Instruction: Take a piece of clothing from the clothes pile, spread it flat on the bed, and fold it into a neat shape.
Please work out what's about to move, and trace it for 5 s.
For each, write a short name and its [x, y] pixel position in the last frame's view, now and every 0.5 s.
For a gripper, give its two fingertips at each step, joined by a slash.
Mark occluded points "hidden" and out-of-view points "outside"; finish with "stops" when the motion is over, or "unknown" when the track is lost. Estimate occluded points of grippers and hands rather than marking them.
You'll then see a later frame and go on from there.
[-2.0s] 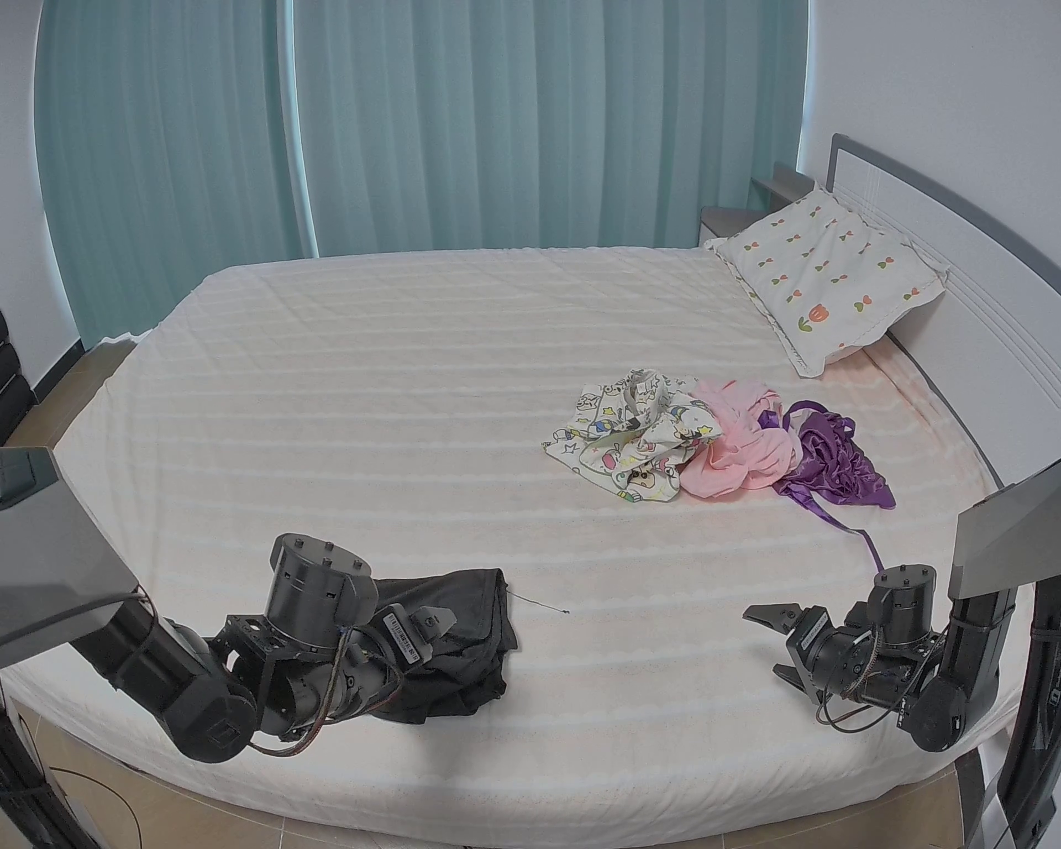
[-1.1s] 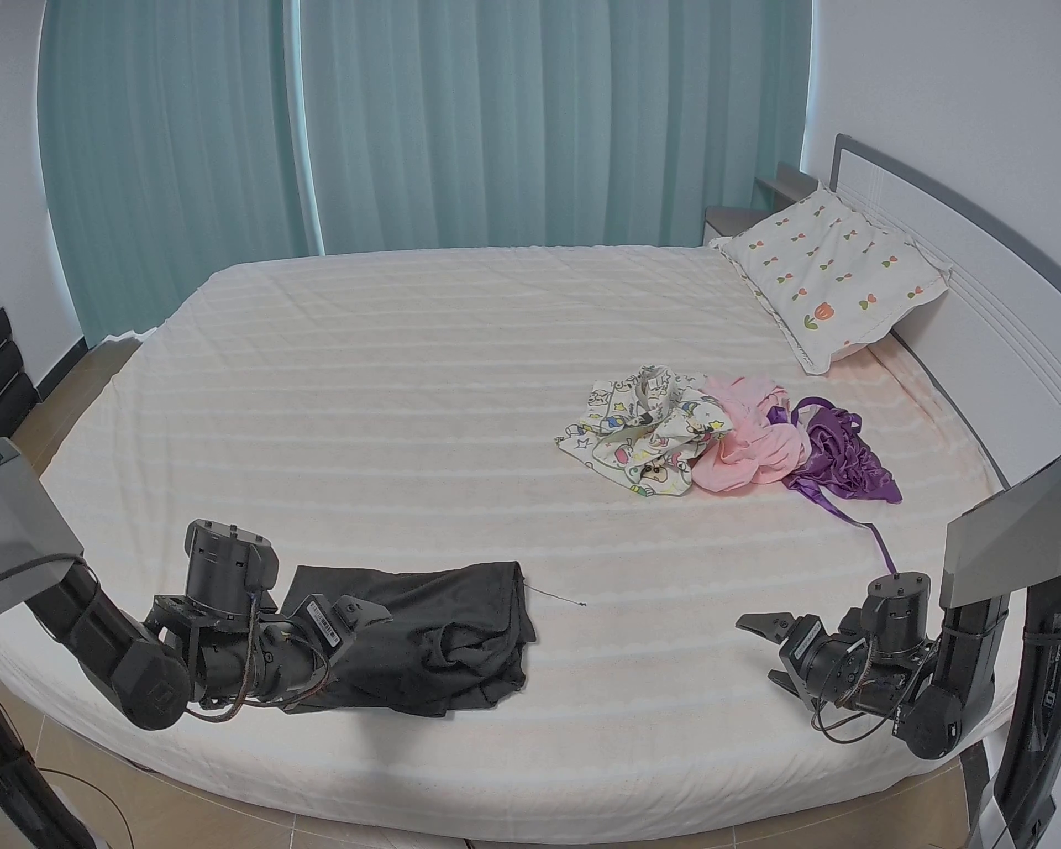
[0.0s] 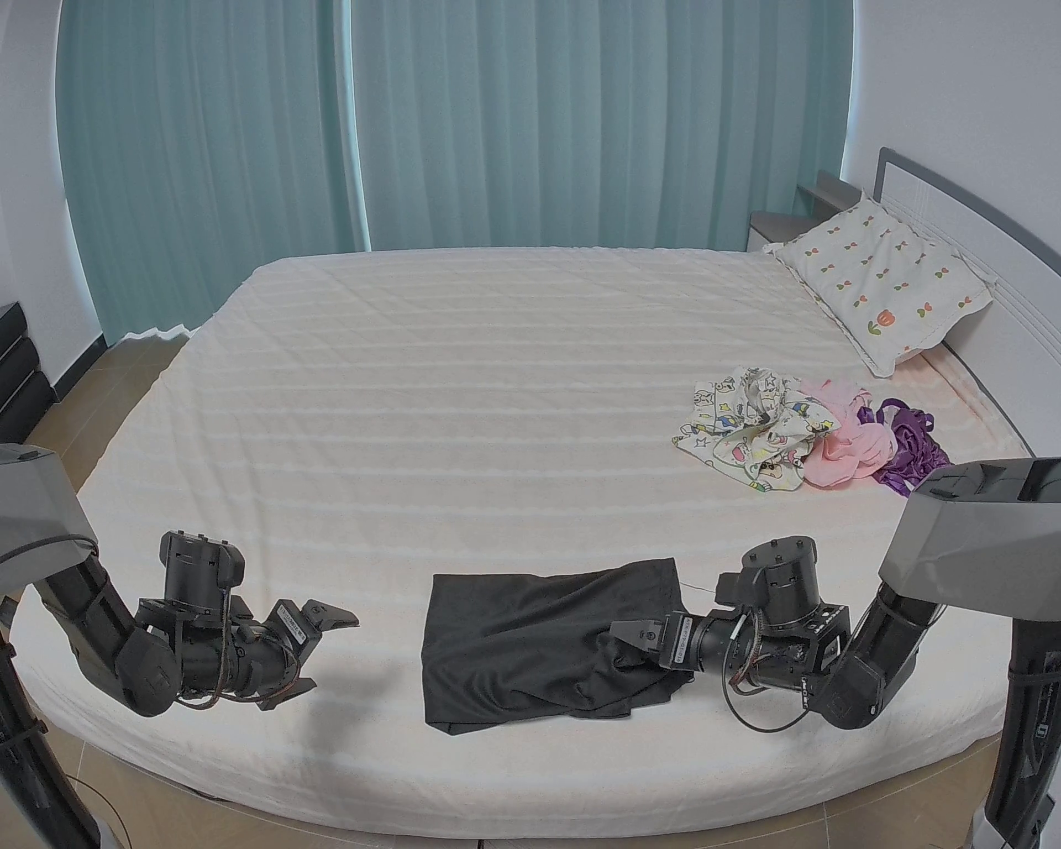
black garment: [557, 647] [564, 653] [568, 656] [571, 659] [572, 660] [572, 660] [572, 660] [572, 660] [585, 653] stops
robot's right gripper: [617, 622]/[680, 634] [621, 675]/[682, 663] [673, 683]/[677, 682] [685, 715]/[699, 713] [675, 652]/[732, 663] [637, 569]/[691, 599] [638, 568]/[693, 597] [656, 573]/[682, 586] [687, 554]/[690, 557] [674, 552]/[725, 585] [684, 635]/[738, 663]

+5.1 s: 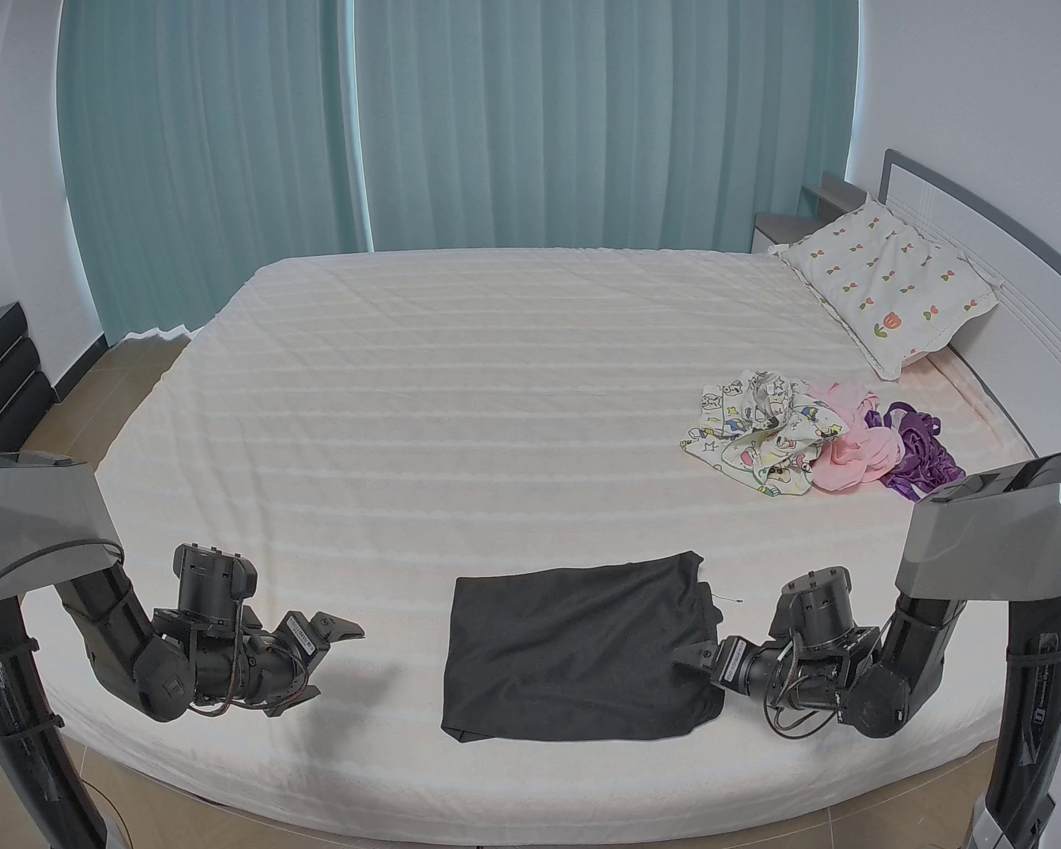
black garment: [585, 653] [585, 653] [594, 655] [595, 657] [596, 656] [598, 654] [599, 653] [599, 653] [589, 654] [545, 661] [540, 692]
robot's left gripper: [317, 689]/[361, 633] [317, 689]/[361, 633] [317, 689]/[361, 633] [317, 689]/[361, 633] [317, 689]/[360, 633] [317, 689]/[361, 633] [318, 689]/[361, 633] [319, 687]/[363, 632] [344, 697]/[395, 645] [345, 697]/[396, 642] [360, 685]/[420, 646]
robot's right gripper: [678, 651]/[734, 679] [705, 683]/[708, 684] [728, 701]/[732, 703] [694, 636]/[752, 659] [665, 541]/[716, 573] [698, 550]/[701, 553] [701, 546]/[709, 554] [713, 546]/[757, 588] [761, 573]/[793, 623] [761, 594]/[793, 643] [758, 592]/[788, 642]

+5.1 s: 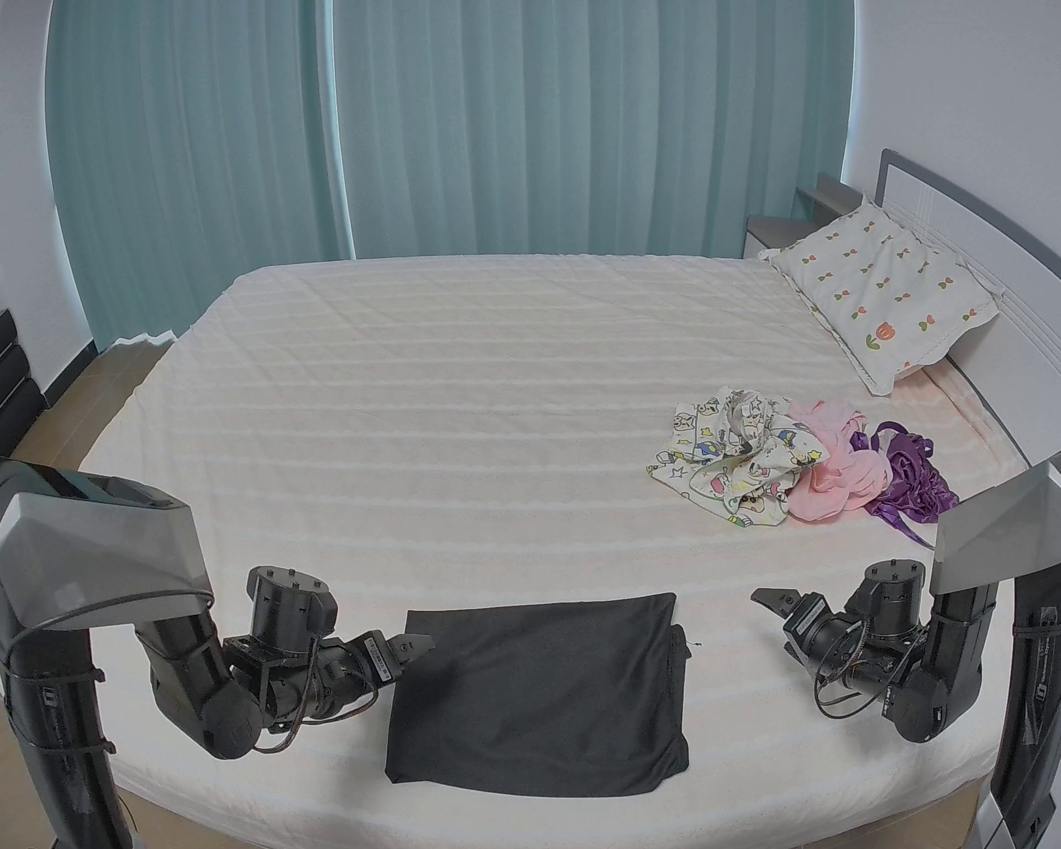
black garment: [539, 698] [539, 701] [538, 701] [536, 700] [530, 701] [523, 702] [512, 702] [504, 701] [504, 703] [507, 703] [506, 692]
robot's left gripper: [365, 673]/[428, 643] [394, 686]/[462, 675] [404, 685]/[470, 680] [425, 689]/[430, 688] [412, 690]/[417, 688] [392, 682]/[398, 680] [381, 673]/[386, 672] [375, 670]/[380, 669] [375, 671]/[380, 670] [346, 672]/[408, 646] [334, 708]/[394, 679]
robot's right gripper: [757, 593]/[788, 643] [758, 591]/[789, 641] [759, 592]/[789, 642] [759, 593]/[789, 643] [755, 601]/[786, 650] [753, 608]/[784, 657] [754, 609]/[785, 658] [754, 610]/[785, 658] [754, 610]/[785, 658] [737, 612]/[771, 659] [673, 652]/[722, 683]

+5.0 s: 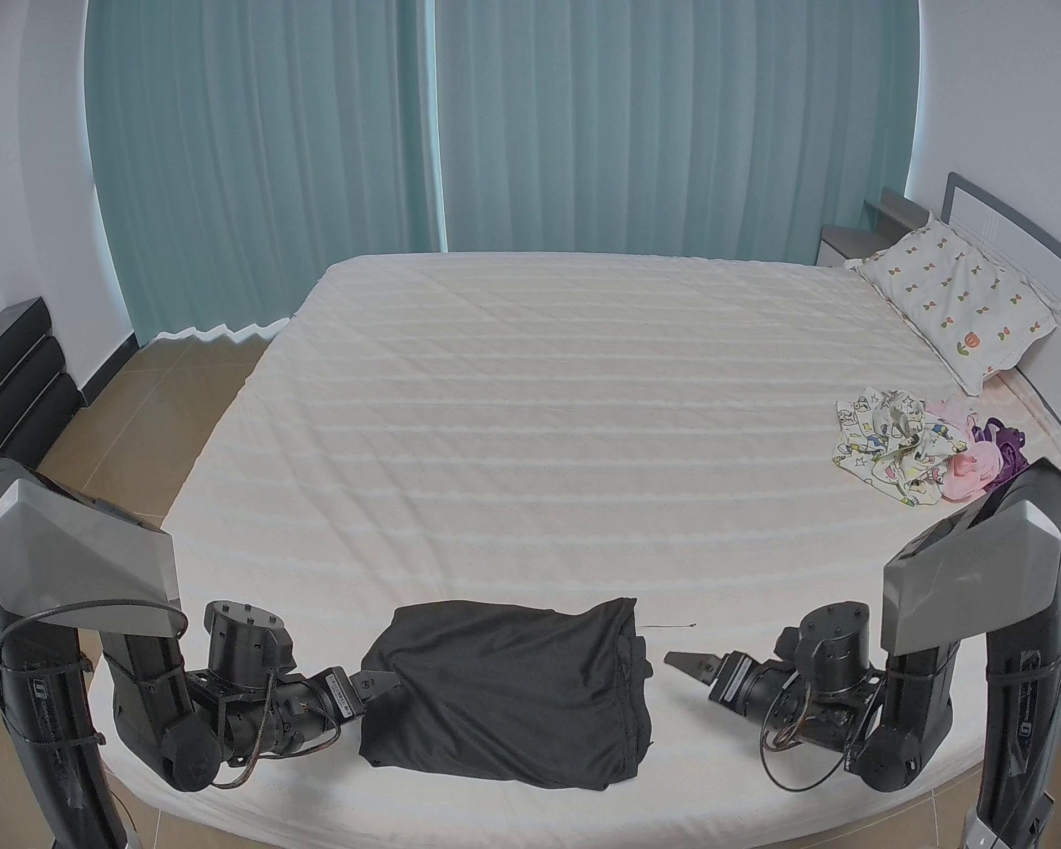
robot's left gripper: [334, 708]/[394, 679] [329, 713]/[387, 682] [323, 709]/[380, 676] [321, 709]/[378, 676] [321, 710]/[378, 676] [321, 711]/[378, 678] [322, 713]/[379, 680] [322, 713]/[379, 681] [339, 654]/[395, 618] [403, 635]/[464, 605] [363, 613]/[420, 577]
robot's right gripper: [673, 652]/[722, 683] [621, 707]/[685, 712] [612, 732]/[626, 731] [634, 749]/[646, 748] [620, 658]/[686, 665] [587, 579]/[648, 602] [633, 584]/[636, 586] [649, 577]/[653, 579] [646, 543]/[701, 577] [686, 540]/[738, 580] [721, 523]/[771, 568]

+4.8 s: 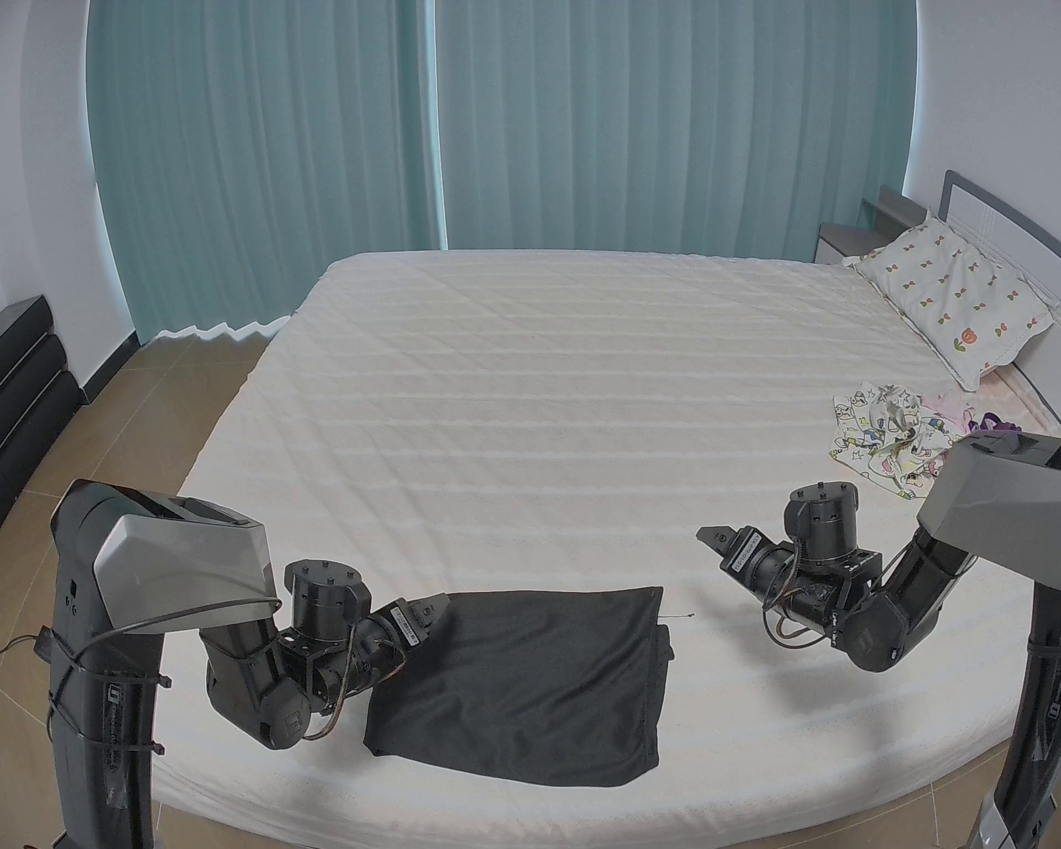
robot's left gripper: [382, 629]/[441, 598] [317, 575]/[371, 532] [193, 549]/[247, 506] [85, 612]/[139, 590] [27, 671]/[81, 671] outside/[54, 687] outside/[51, 698] [32, 693]/[108, 732] [50, 708]/[125, 748] stops
robot's right gripper: [703, 532]/[754, 574] [765, 493]/[813, 544] [912, 484]/[954, 523] [1004, 591]/[1038, 602] [1008, 680]/[1051, 671] [1004, 706]/outside [1004, 706]/outside [988, 726]/[1048, 675] [1004, 708]/[1056, 670] stops

